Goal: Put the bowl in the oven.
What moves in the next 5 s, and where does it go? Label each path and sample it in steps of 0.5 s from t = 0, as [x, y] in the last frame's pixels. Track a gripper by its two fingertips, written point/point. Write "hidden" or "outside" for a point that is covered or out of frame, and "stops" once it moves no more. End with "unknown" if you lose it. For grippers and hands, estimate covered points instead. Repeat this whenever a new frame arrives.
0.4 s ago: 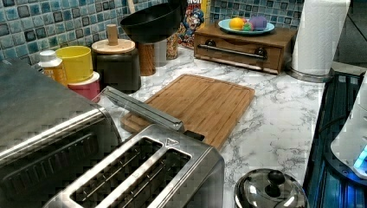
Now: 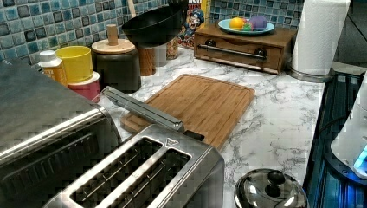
black bowl: [153, 26] [141, 48] [129, 70] [122, 85] [113, 93] [99, 102] [81, 110] [67, 109] hidden hidden hidden
robot gripper: [178, 17]/[182, 19] [166, 39]/[171, 41] [154, 61]/[159, 63] [147, 75]/[151, 77] [139, 82]/[143, 83] [124, 92]/[129, 94] [103, 109]/[108, 111] [87, 113]/[92, 114] [84, 121]/[89, 123] [85, 127]/[90, 128] [70, 121]/[96, 130]

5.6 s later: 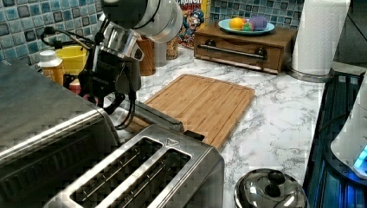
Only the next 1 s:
robot gripper: [64, 116]/[91, 128] [67, 96]/[91, 108] [69, 77]/[92, 87]

